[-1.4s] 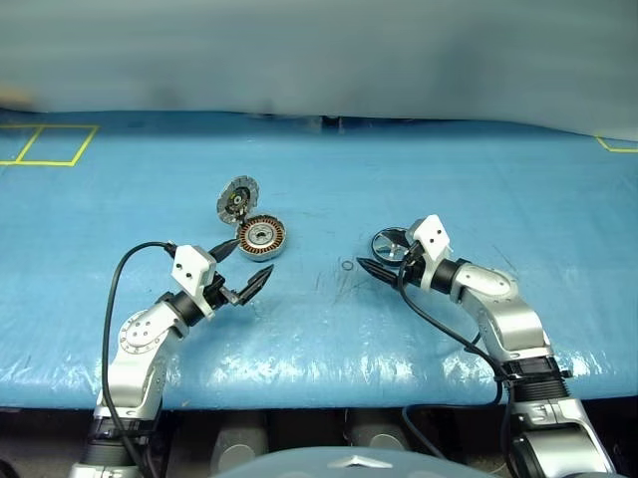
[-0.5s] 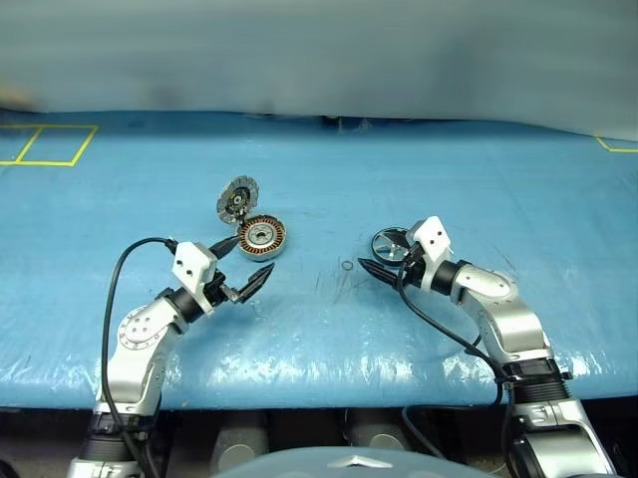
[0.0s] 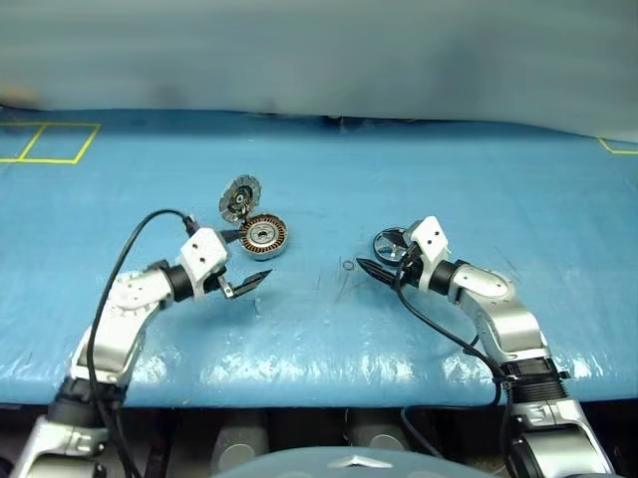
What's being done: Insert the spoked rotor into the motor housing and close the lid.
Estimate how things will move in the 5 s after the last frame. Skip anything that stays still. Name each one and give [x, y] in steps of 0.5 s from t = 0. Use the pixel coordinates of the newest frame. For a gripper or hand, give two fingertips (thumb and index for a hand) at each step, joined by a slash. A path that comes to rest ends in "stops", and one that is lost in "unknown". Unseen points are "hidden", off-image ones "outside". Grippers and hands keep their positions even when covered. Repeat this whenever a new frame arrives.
motor housing with copper coils: [261, 237] [261, 237] [261, 237] [261, 237] [261, 237] [261, 237] [261, 237] [264, 237] [281, 243] [300, 264] [306, 286]
round metal motor lid: [238, 199] [238, 199] [238, 199] [238, 199] [238, 199] [238, 199] [238, 199] [241, 199] [265, 202] [293, 218] [309, 239]
left gripper: [246, 232]/[272, 269] [252, 227]/[263, 260] [258, 223]/[254, 252] [262, 219]/[245, 245] [266, 220]/[247, 247] [270, 221]/[249, 249] [271, 222]/[249, 251] [270, 220]/[252, 252] [283, 226]/[274, 258] [297, 246]/[298, 280] [299, 266]/[305, 301]

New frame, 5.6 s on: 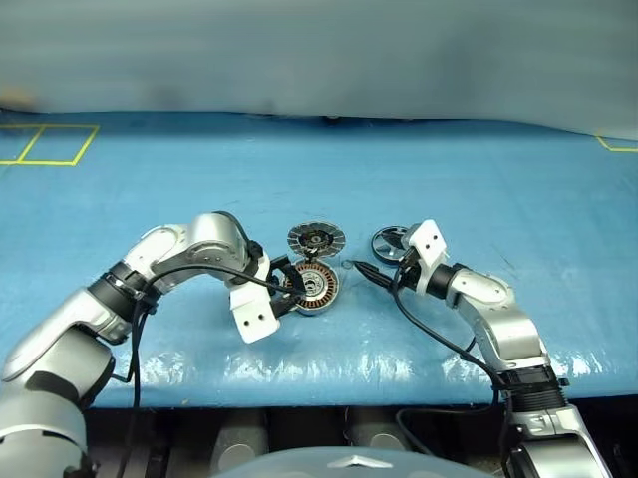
small metal washer: [347, 265] [345, 264] [345, 264] [345, 264] [346, 262] [343, 264] [320, 273] [307, 281] stops
left gripper: [294, 269]/[297, 305] [273, 264]/[276, 312] [264, 262]/[283, 300] [260, 263]/[285, 297] [259, 263]/[285, 296] [263, 265]/[288, 297] [260, 272]/[285, 304] stops
right gripper: [352, 261]/[382, 236] [336, 272]/[360, 245] [333, 273]/[355, 246] [333, 276]/[354, 252] [341, 264]/[349, 256] [338, 268]/[345, 258] [315, 278]/[322, 268] [303, 286]/[308, 275] [303, 286]/[309, 275] [303, 287]/[308, 276] [298, 293]/[308, 272]

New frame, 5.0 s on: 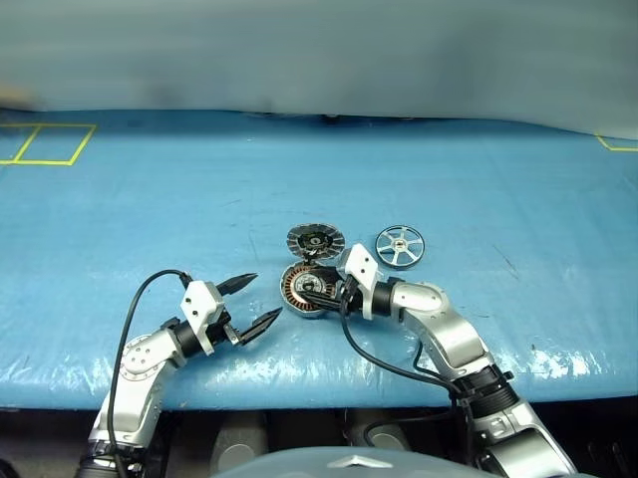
spoked rotor: [400, 246] [400, 246] [400, 246] [400, 246] [400, 246] [400, 246] [400, 246] [400, 246] [400, 246] [358, 230] [341, 237]
right gripper: [298, 293]/[308, 272] [301, 284]/[305, 276] [302, 284]/[304, 279] [303, 283]/[305, 278] [309, 283]/[311, 277] [325, 277]/[328, 272] [348, 270]/[353, 262] [371, 264]/[386, 248] [388, 256]/[412, 235] [384, 254]/[408, 234] [376, 251]/[399, 230]
human hand: outside outside outside outside outside outside outside outside [436, 209]/[427, 209] [363, 214]/[357, 207] [433, 241]/[427, 229]

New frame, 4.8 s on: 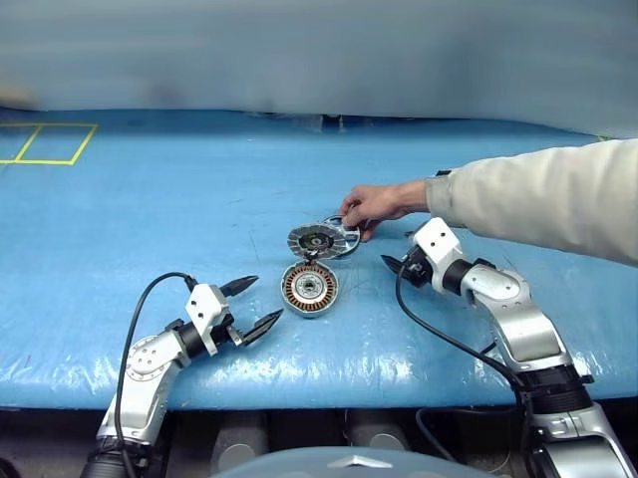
spoked rotor: [338, 237] [346, 236] [347, 237] [348, 238] [347, 237] [345, 237] [342, 236] [341, 235] [351, 236] [368, 239] [371, 263]
right gripper: [381, 255]/[405, 234] [369, 246]/[391, 224] [351, 252]/[375, 227] [336, 257]/[362, 230] [342, 249]/[355, 235] [347, 244]/[353, 238] [340, 250]/[351, 238] [342, 251]/[351, 237] [357, 249]/[362, 240] [374, 250]/[379, 244] [379, 276]/[384, 270]
human hand: [346, 223]/[340, 213] [563, 269]/[558, 253] outside outside outside outside outside outside outside outside outside

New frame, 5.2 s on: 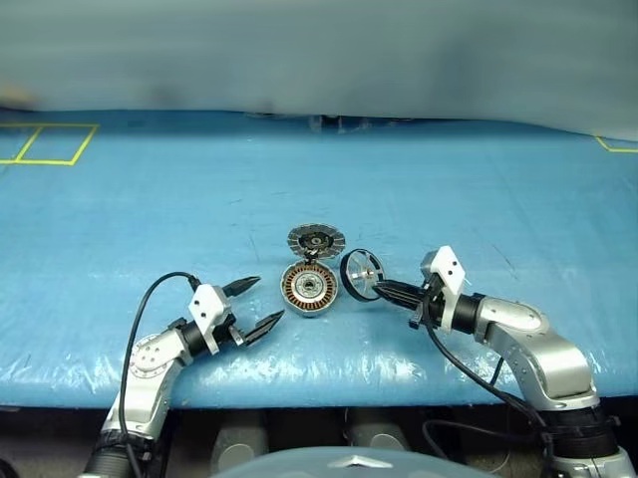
round metal motor lid: [317, 241] [317, 241] [317, 241] [317, 241] [317, 241] [317, 241] [317, 241] [317, 241] [317, 242] [311, 275] [308, 284]
spoked rotor: [363, 275] [334, 273] [327, 276] [320, 278] [314, 280] [311, 283] [309, 286] [309, 286] [309, 286] hidden hidden
right gripper: [372, 288]/[377, 282] [344, 285]/[349, 279] [337, 287]/[341, 281] [329, 289]/[333, 283] [324, 292]/[326, 281] [312, 286]/[314, 279] [301, 281]/[303, 277] [309, 254]/[312, 250] [317, 227]/[321, 223] [311, 267]/[313, 263] [304, 285]/[306, 281]

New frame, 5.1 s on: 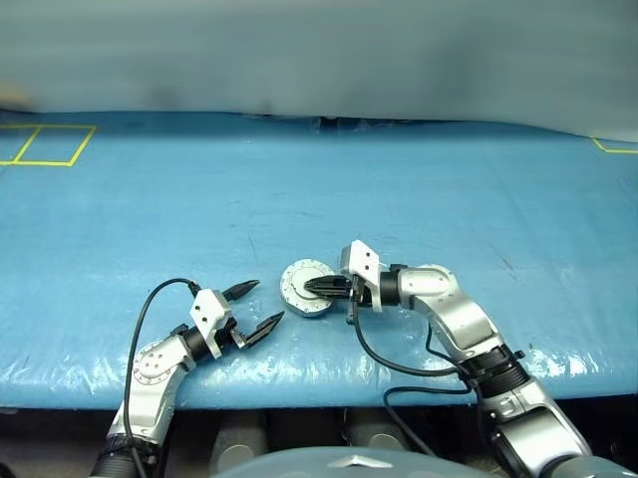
left gripper: [260, 281]/[285, 311] [260, 281]/[285, 311] [260, 281]/[285, 311] [259, 281]/[284, 310] [263, 279]/[284, 304] [282, 277]/[284, 281] [286, 285]/[288, 289] stops
right gripper: [303, 287]/[305, 283] [297, 299]/[309, 266] [296, 302]/[310, 264] [295, 298]/[306, 265] [293, 297]/[304, 265] [293, 296]/[305, 263] [293, 295]/[307, 261] [304, 289]/[315, 263] [325, 279]/[322, 271] stops

